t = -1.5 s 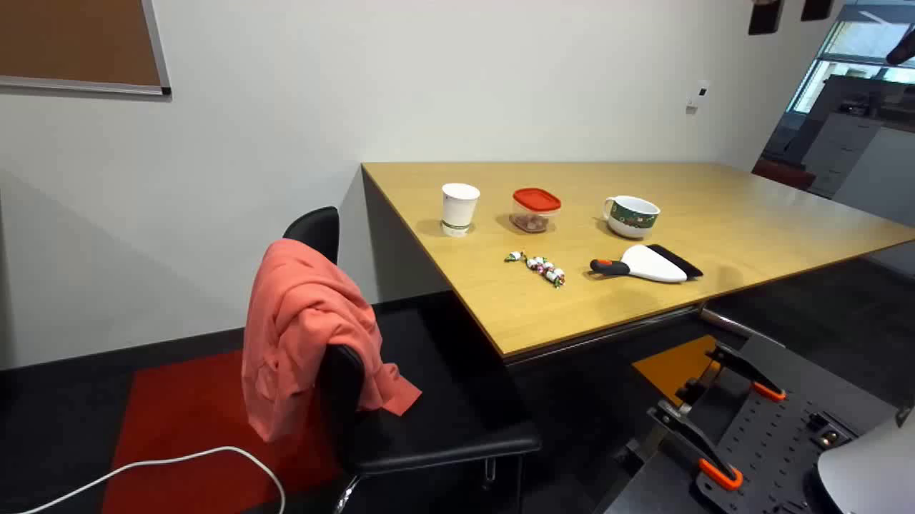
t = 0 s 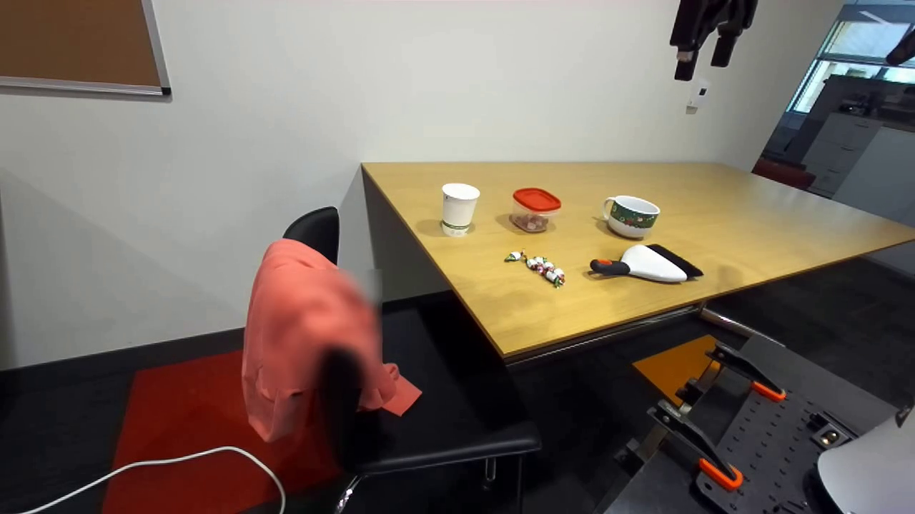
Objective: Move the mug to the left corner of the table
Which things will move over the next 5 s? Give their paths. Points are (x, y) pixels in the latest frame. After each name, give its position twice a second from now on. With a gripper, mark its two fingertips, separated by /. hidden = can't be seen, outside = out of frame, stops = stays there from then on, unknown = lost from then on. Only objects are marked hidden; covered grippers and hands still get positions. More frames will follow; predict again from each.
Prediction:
gripper: (714, 66)/(682, 79) (714, 85)/(688, 95) (713, 88)/(687, 98) (697, 118)/(681, 128) (668, 150)/(656, 162) (665, 161)/(654, 171) (662, 168)/(649, 177) (638, 189)/(622, 193) (625, 194)/(609, 199) (626, 193)/(608, 198) (623, 203)/(605, 207)

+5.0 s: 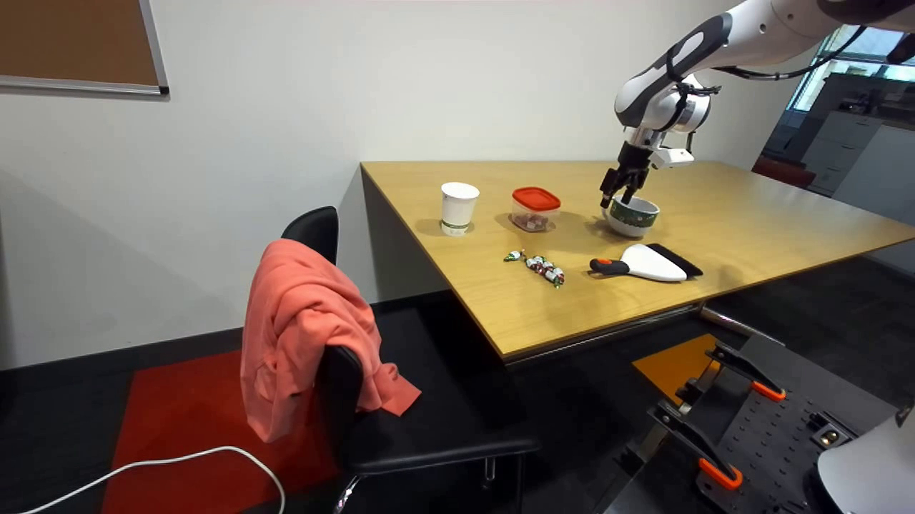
green and white mug: (631, 216) (628, 215) (625, 214) (623, 214) (615, 213) (608, 214) (604, 211) (593, 203) (559, 199) (536, 206) (525, 215)
gripper: (623, 203)/(605, 207) (618, 212)/(604, 215) (614, 214)/(610, 215) (615, 211)/(613, 211) (607, 209)/(605, 209) (599, 211)/(597, 211) (596, 206)/(594, 206) (588, 201)/(586, 202) (557, 199)/(556, 201) (530, 210)/(530, 212) (529, 212)/(530, 214)

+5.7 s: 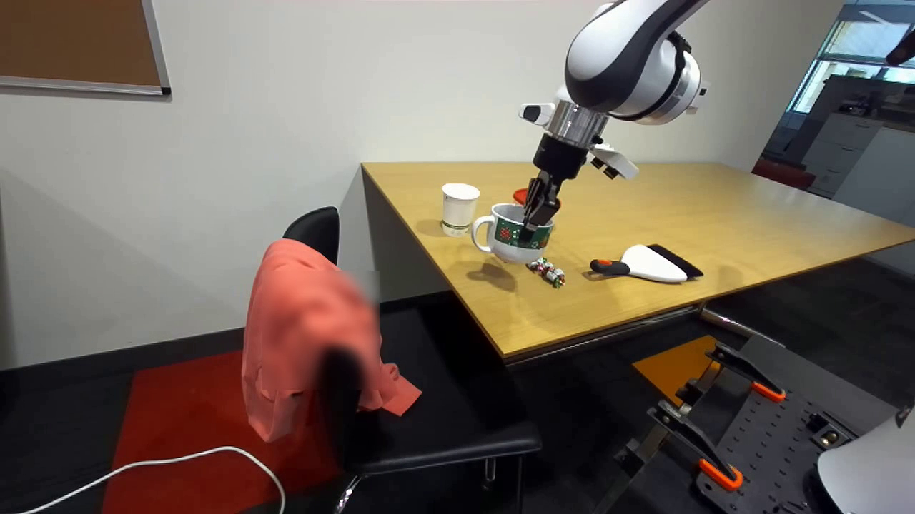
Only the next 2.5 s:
green and white mug: (518, 233) (516, 246) (514, 253) (510, 264) stops
gripper: (522, 236)/(523, 239) (523, 253)/(524, 255) (523, 262)/(524, 265) (520, 274)/(522, 277) (515, 251)/(522, 267) (528, 218)/(543, 246)

